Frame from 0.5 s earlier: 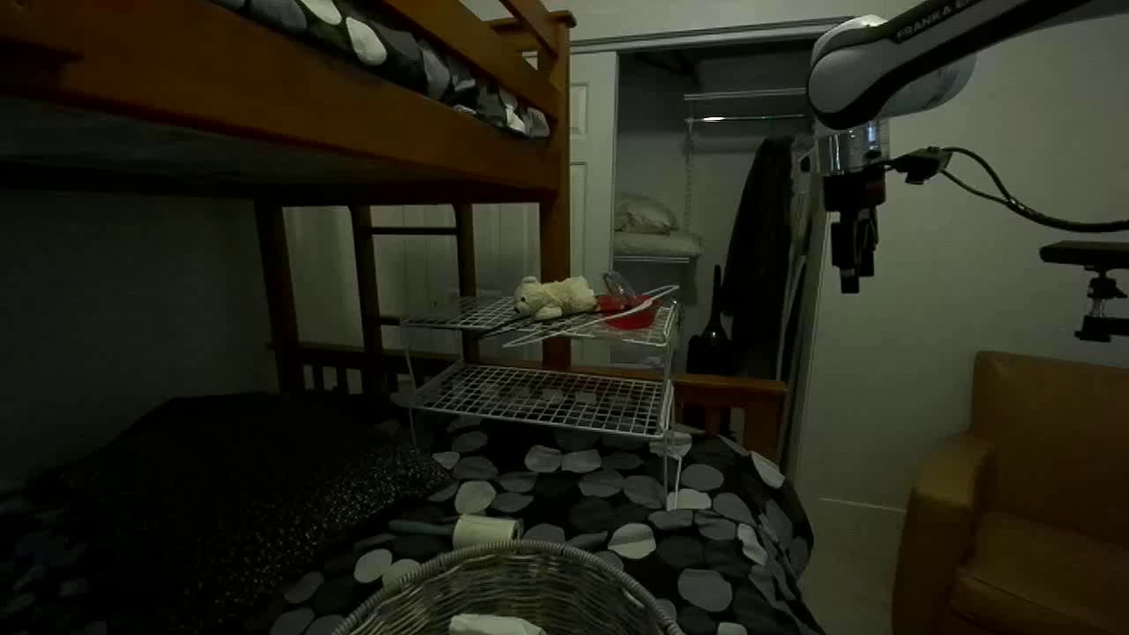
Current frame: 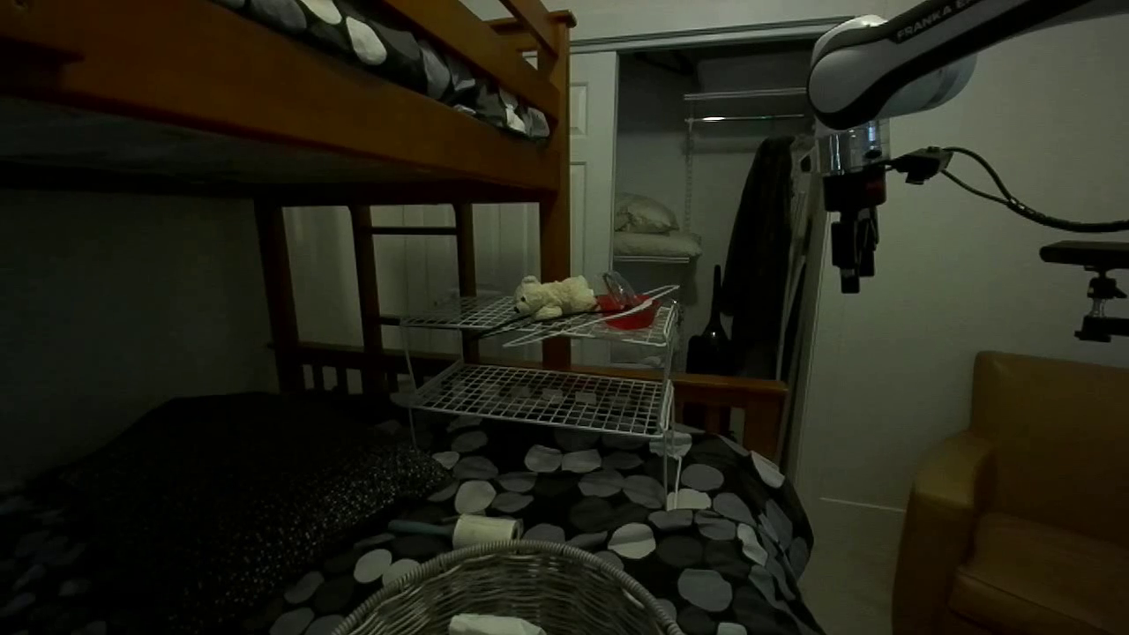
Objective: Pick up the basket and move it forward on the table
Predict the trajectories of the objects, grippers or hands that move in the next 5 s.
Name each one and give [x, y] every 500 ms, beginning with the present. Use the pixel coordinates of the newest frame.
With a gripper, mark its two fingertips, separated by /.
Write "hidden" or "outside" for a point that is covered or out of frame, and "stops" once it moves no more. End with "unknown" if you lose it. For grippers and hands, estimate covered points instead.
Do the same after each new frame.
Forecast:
gripper: [867, 277]/[854, 292] [867, 277]/[853, 292] [783, 314]/[766, 324] [739, 324]/[717, 334] [725, 331]/[676, 336] [720, 360]/[675, 383] [688, 369]/[642, 396] [582, 407]/[536, 442] [667, 538]/[669, 607] [653, 536]/[636, 605] [621, 589]/outside

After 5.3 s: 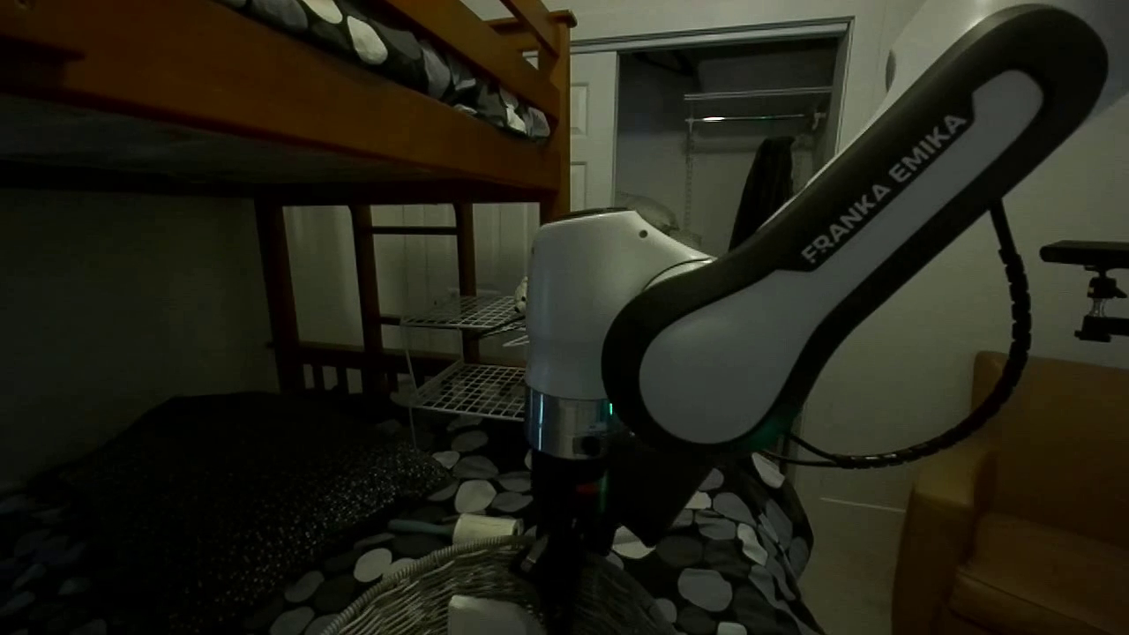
gray wicker basket with white cloth: [503, 594] [475, 594] [460, 566] [450, 536] [442, 505] [434, 495] [387, 474] [351, 497] [350, 519] stops
gripper: [580, 602]/[559, 627] [540, 609]/[535, 615] [565, 534]/[559, 537] [580, 512]/[574, 514] [553, 446]/[547, 446] [541, 449]/[535, 449] [494, 435]/[488, 433] [457, 454]/[451, 453] [467, 442]/[441, 437] [520, 396]/[457, 390] [608, 410]/[543, 411]

